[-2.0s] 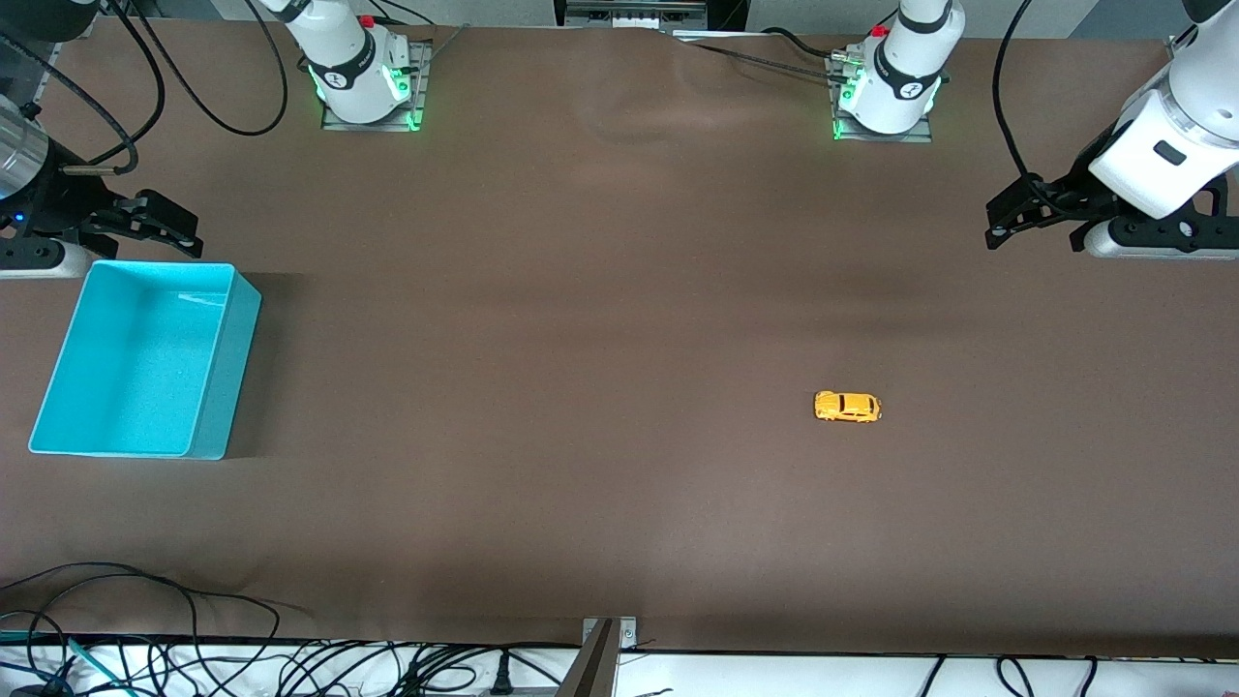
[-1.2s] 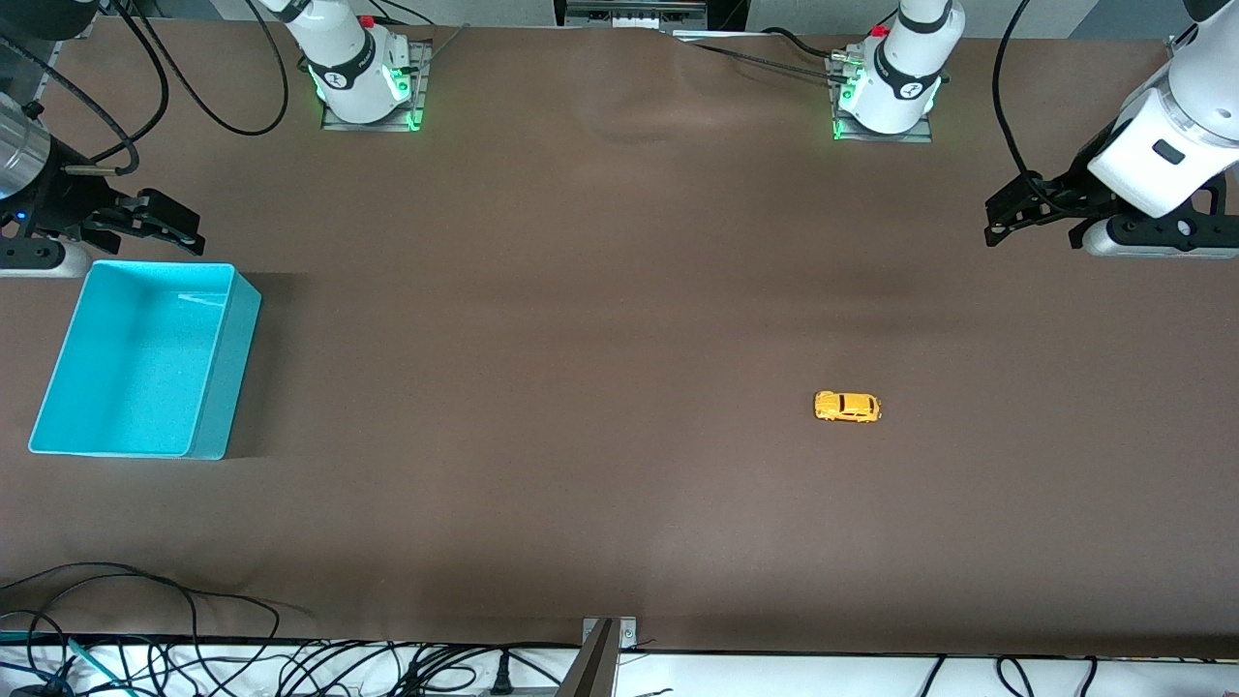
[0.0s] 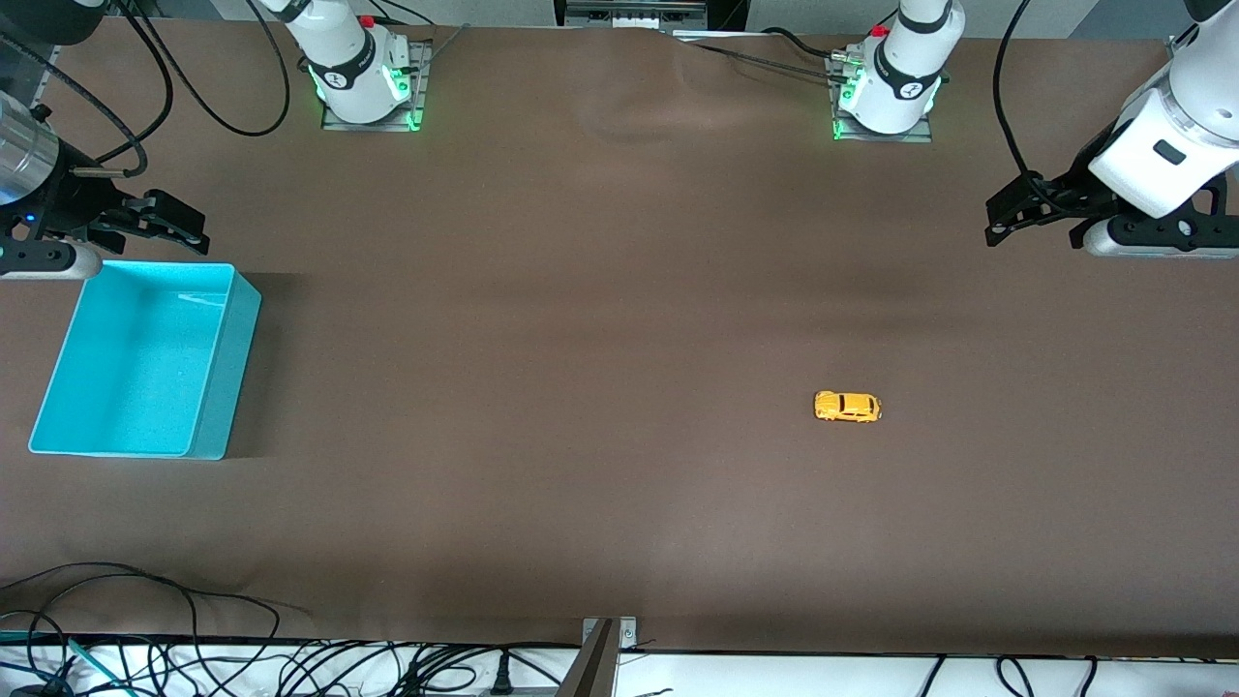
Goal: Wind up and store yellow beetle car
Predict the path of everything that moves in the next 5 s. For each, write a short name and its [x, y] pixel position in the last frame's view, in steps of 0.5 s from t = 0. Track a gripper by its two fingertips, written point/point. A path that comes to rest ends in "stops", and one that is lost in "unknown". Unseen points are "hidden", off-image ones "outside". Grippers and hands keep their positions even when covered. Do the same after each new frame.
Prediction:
robot's left gripper: [992, 237]/[1069, 240] [994, 238]/[1071, 240] [994, 238]/[1071, 240] [995, 237]/[1072, 239] [997, 236]/[1074, 238] [997, 236]/[1074, 238] [976, 253]/[1049, 262] [939, 310]/[998, 345] [906, 357]/[942, 408] [858, 373]/[875, 426] [849, 375]/[856, 425]
robot's right gripper: [124, 247]/[201, 247] [126, 249]/[203, 250] [127, 249]/[203, 250] [126, 249]/[203, 250] [126, 249]/[202, 250] [130, 254]/[206, 255] [135, 259]/[210, 259] [133, 259]/[208, 260] [133, 265]/[208, 266] stops

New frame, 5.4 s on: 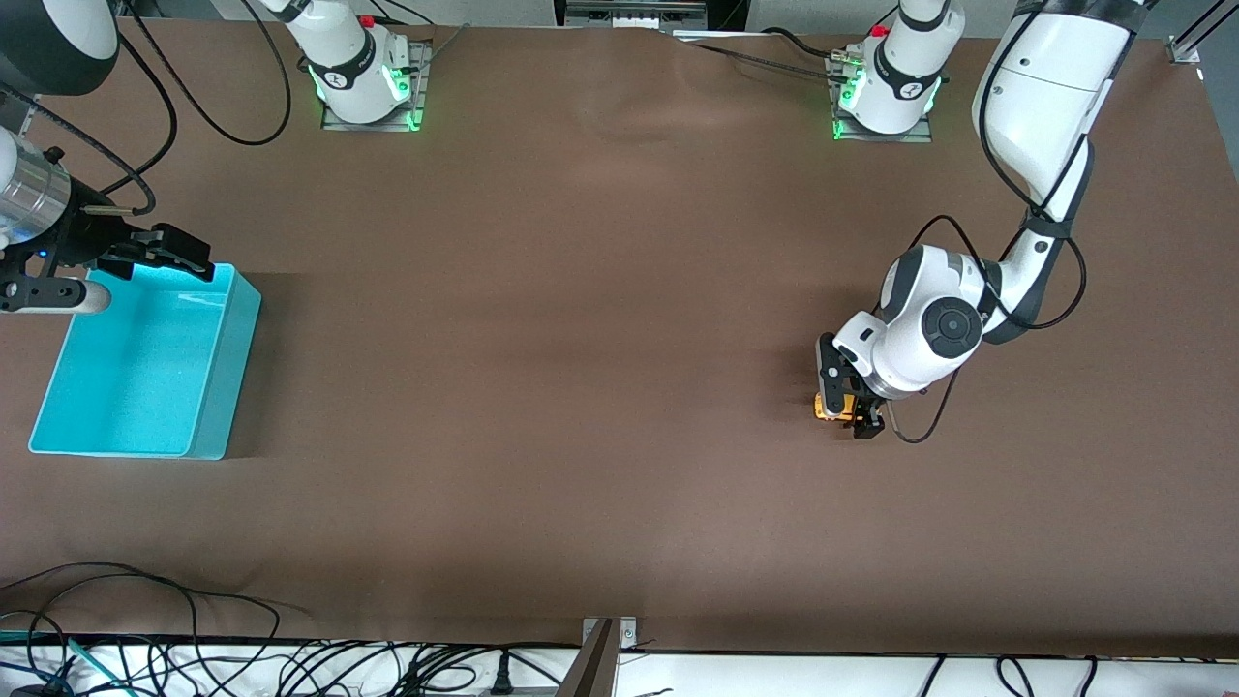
yellow toy car: [846, 407] [846, 404] [851, 402] [879, 401] [921, 402] [963, 402] [1001, 403] [1031, 403] [1061, 403] [1077, 403] [1083, 403]
robot's left gripper: [844, 376]/[850, 424] [843, 390]/[846, 415] [847, 390]/[849, 414] [886, 391]/[887, 415] [938, 394]/[941, 418] [978, 393]/[981, 417] [991, 392]/[994, 416] [1014, 392]/[1017, 415] [1062, 394]/[1065, 418] [1080, 393]/[1084, 417] [1084, 394]/[1088, 417]

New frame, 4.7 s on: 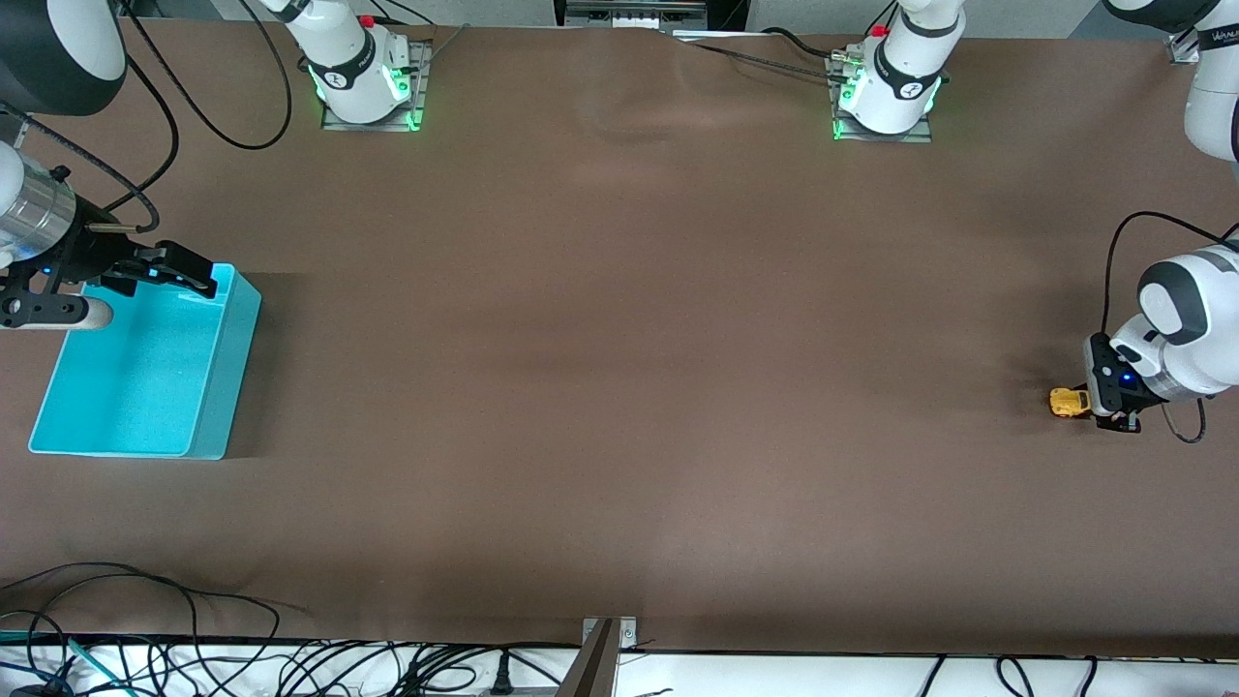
yellow toy car: [1082, 403] [1084, 403] [1072, 407] [945, 410] [727, 421] [466, 435] [293, 448] [259, 451] stops
robot's left gripper: [1083, 393]/[1087, 417] [1084, 394]/[1088, 417] [1083, 380]/[1090, 420] [1086, 374]/[1093, 426] [1047, 379]/[1053, 433] [1023, 378]/[1028, 433] [1023, 377]/[1029, 432] [1022, 372]/[1031, 428] [1019, 355]/[1045, 412] [1003, 340]/[1046, 392] [984, 322]/[1048, 360]
robot's right gripper: [135, 289]/[208, 291] [135, 290]/[208, 291] [126, 295]/[198, 298] [128, 296]/[200, 299] [127, 296]/[199, 300] [126, 299]/[198, 303] [139, 306]/[209, 309] [147, 309]/[217, 311] [161, 334]/[234, 317] [176, 371]/[242, 338] [176, 412]/[225, 366]

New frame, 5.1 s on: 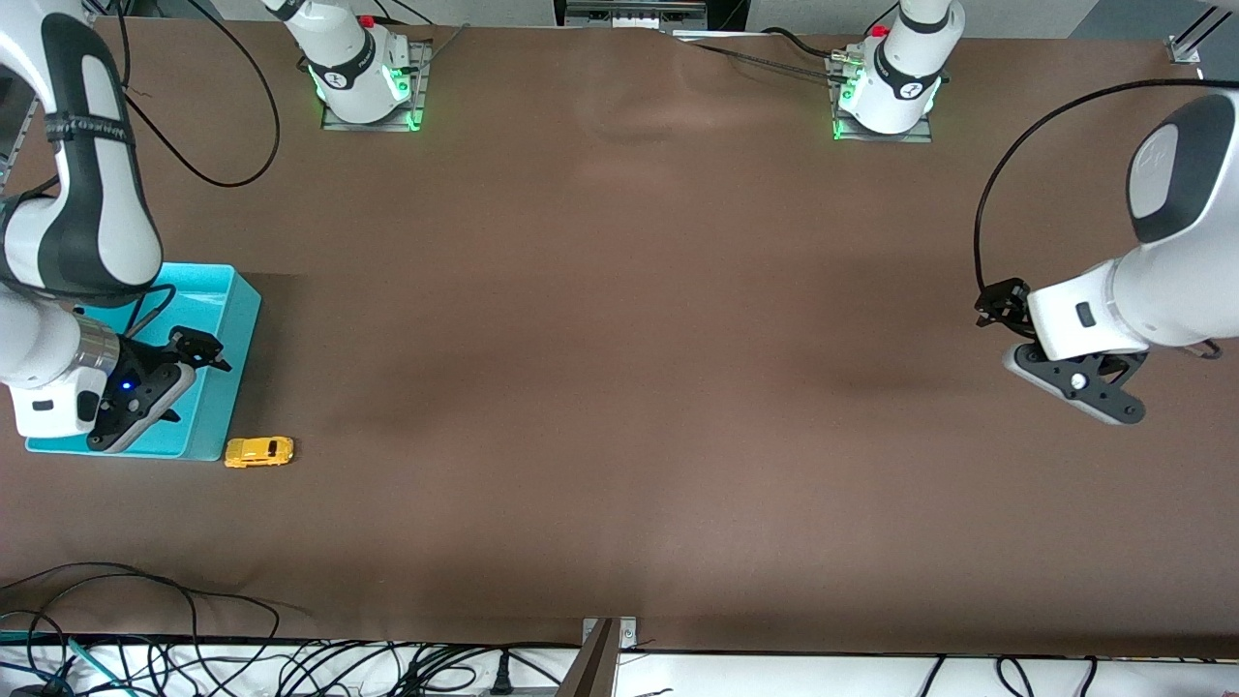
yellow toy car: [259, 451] [259, 451] [259, 451] [259, 451] [259, 451] [259, 451] [259, 452] [258, 454] [250, 444] [224, 414] [178, 380]
robot's left gripper: [986, 319]/[1053, 355] [1011, 282]/[1092, 304] [1057, 229]/[1140, 241] [1054, 218]/[1136, 229] [1054, 217]/[1136, 227] [1073, 213]/[1157, 222] stops
robot's right gripper: [176, 415]/[222, 369] [200, 442]/[238, 392] [228, 457]/[256, 405] [240, 457]/[264, 405] [241, 466]/[263, 415] [249, 472]/[267, 421] [257, 465]/[267, 435] [255, 468]/[263, 443] [246, 457]/[254, 430] [219, 422]/[225, 394] [168, 390]/[174, 362]

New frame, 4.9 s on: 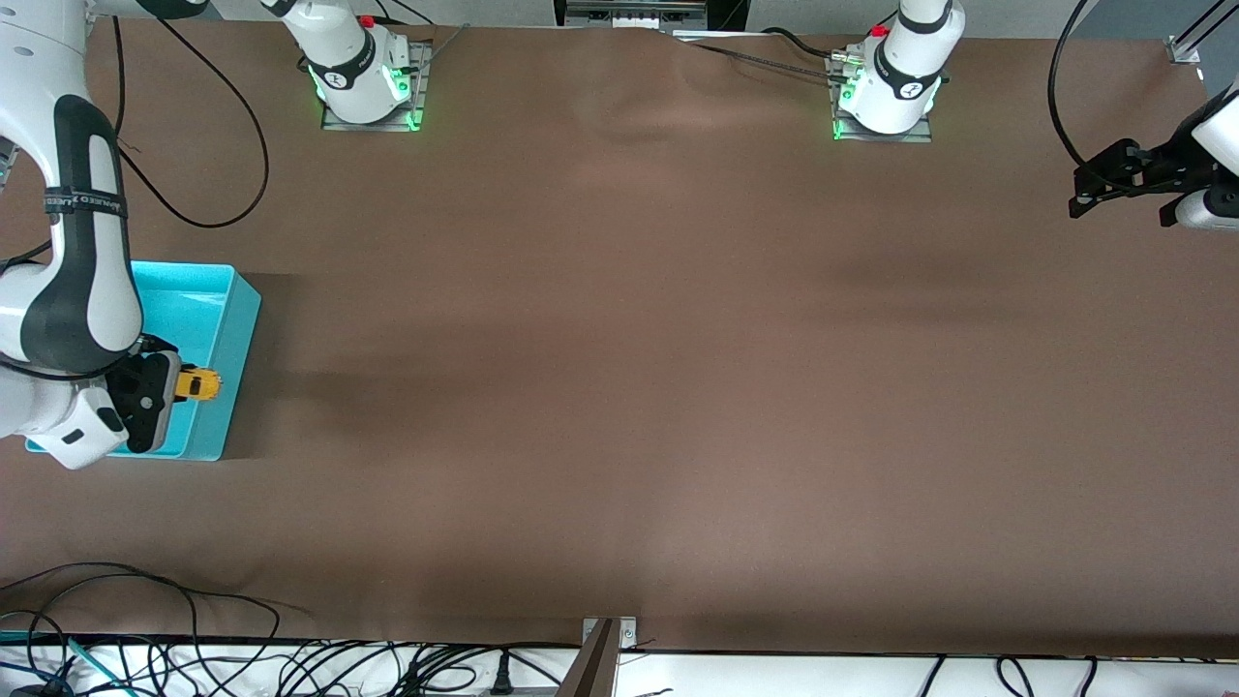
yellow toy car: [186, 383] [159, 368] [152, 353] [156, 350] [155, 354] [156, 358] [163, 355] stops
robot's right gripper: [177, 394]/[183, 365] [151, 378]/[155, 350] [149, 364]/[151, 338] [157, 359]/[159, 333] [152, 365]/[154, 340] [153, 370]/[155, 345] [160, 366]/[161, 342] [164, 368]/[164, 343] [157, 378]/[156, 331] [125, 377]/[128, 324] [105, 362]/[134, 310]

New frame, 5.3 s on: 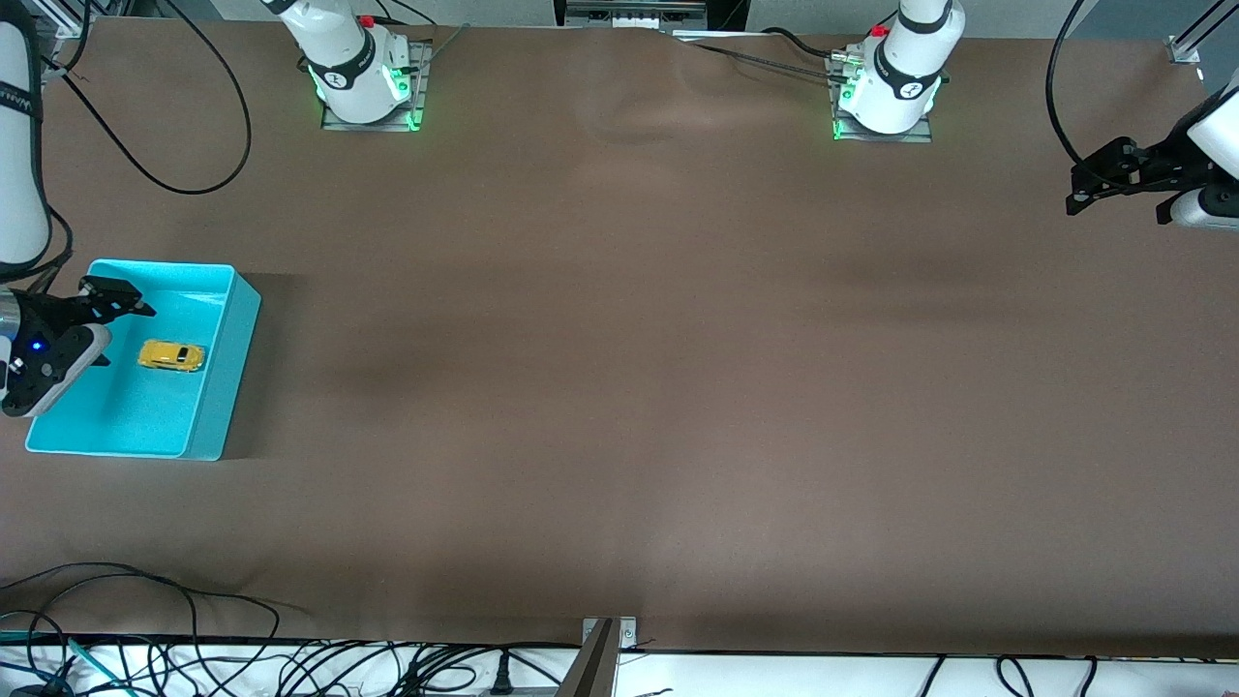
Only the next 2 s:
robot's right gripper: [107, 357]/[150, 312] [108, 344]/[172, 315] [86, 312]/[159, 294] [75, 275]/[153, 266] [81, 243]/[161, 242]

